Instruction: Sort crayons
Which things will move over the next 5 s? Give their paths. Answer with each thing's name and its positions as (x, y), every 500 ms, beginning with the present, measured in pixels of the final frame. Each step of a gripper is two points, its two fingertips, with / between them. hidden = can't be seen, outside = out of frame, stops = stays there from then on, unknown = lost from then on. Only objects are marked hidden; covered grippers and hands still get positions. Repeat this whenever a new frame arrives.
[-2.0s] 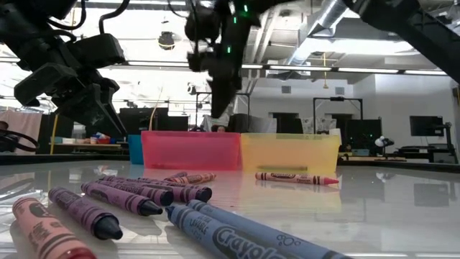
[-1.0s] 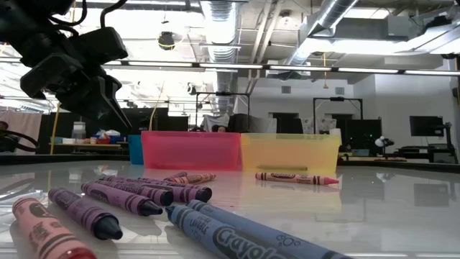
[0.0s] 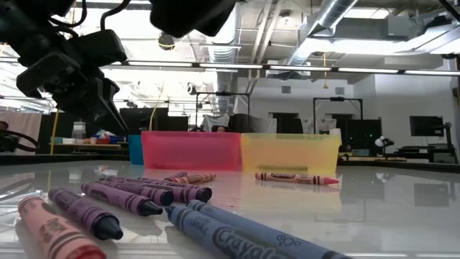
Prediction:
robot's left gripper: (127, 132)/(123, 132) (126, 133)/(122, 133) (128, 131)/(126, 132) (133, 126)/(132, 128) (131, 128)/(129, 130) (129, 130)/(127, 131) (128, 131)/(126, 132) (124, 134)/(121, 135) (121, 135)/(118, 135) (119, 131)/(116, 132) (119, 132)/(116, 132)
robot's right gripper: outside/(182, 18) outside/(102, 19) (150, 94)/(141, 112) (186, 124)/(169, 138) (189, 44)/(170, 64) (179, 91)/(177, 92) (165, 102)/(165, 102) (183, 89)/(183, 89) (153, 42)/(153, 42) (184, 132)/(184, 132) (174, 144)/(174, 144)

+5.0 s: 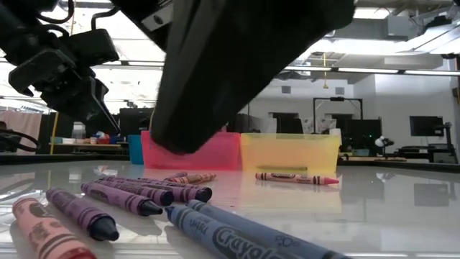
blue crayon: (227, 238) (227, 238) (341, 217) (387, 201) (401, 194) (411, 189) (417, 185) (421, 183) stops
blue crayon: (267, 235) (267, 235) (385, 214) (424, 194) (447, 187) hidden (456, 182) hidden hidden hidden hidden
robot's right gripper: (174, 144)/(174, 144) (170, 212)/(170, 212) (247, 228)/(247, 228) (336, 131)/(336, 131) outside outside outside outside outside outside outside

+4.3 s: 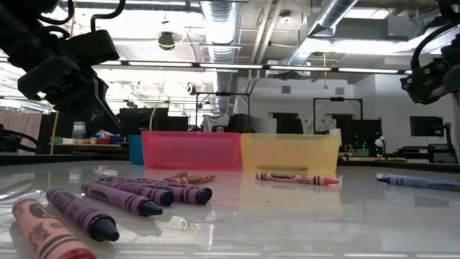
blue crayon: hidden hidden hidden hidden hidden hidden (327, 119) (303, 127) (302, 128) (248, 127) (206, 128)
robot's left gripper: (121, 130)/(119, 131) (122, 130)/(119, 131) (122, 130)/(119, 131) (122, 130)/(119, 131) (122, 130)/(119, 131) (122, 130)/(119, 131) (123, 128)/(121, 130) (124, 127)/(122, 129) stops
robot's right gripper: outside outside outside outside outside outside (324, 118)/(324, 118) (292, 130)/(292, 130) (298, 146)/(298, 146) (232, 86)/(232, 86) (203, 125)/(203, 125)

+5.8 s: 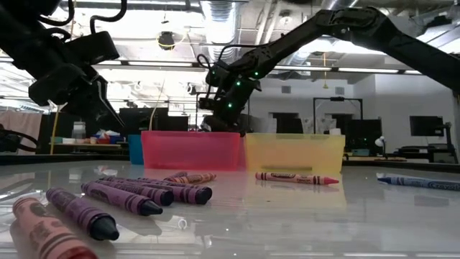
blue crayon: (421, 183) (421, 183) (421, 183) (421, 183) (421, 183) (421, 183) (421, 183) (421, 183) (422, 183) (410, 178) (347, 151)
robot's right gripper: (207, 149)/(207, 149) (213, 151)/(213, 151) (212, 151)/(213, 151) (211, 147)/(212, 147) (242, 112)/(244, 113) (288, 103)/(288, 104) (384, 129)/(387, 130) (402, 173)/(403, 175) (424, 185)/(425, 187) (445, 226)/(445, 225) (436, 228)/(436, 227)

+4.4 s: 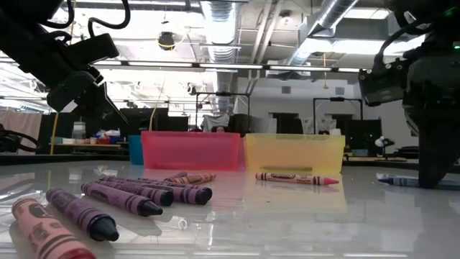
blue crayon: (423, 183) (360, 157) (297, 130) (253, 108) (239, 93) (213, 95) (201, 118) hidden hidden hidden hidden
robot's right gripper: (438, 213)/(438, 212) (446, 231)/(446, 230) (341, 178)/(341, 178) (236, 104)/(236, 104) (229, 86)/(229, 86) (217, 90)/(217, 90) (202, 107)/(202, 107) (202, 132)/(202, 132) (211, 144)/(212, 144) (210, 148)/(213, 148) (226, 72)/(228, 74)

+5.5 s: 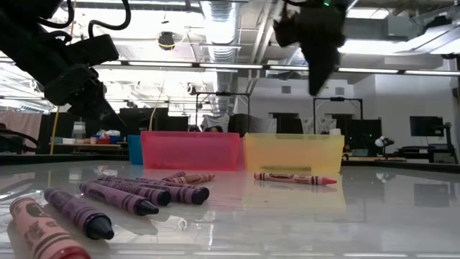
pink crayon: (295, 178) (295, 178) (295, 178) (295, 178) (300, 176) (302, 174) (305, 173) (311, 172) (316, 172) stops
robot's right gripper: (299, 83)/(301, 84) (296, 112)/(298, 115) (287, 167)/(289, 167) (278, 166)/(280, 168) (287, 191)/(289, 191) (291, 144)/(290, 144) (291, 160)/(292, 156) (302, 190)/(301, 183) (316, 167)/(311, 165) (322, 176)/(317, 170) (324, 190)/(320, 185)

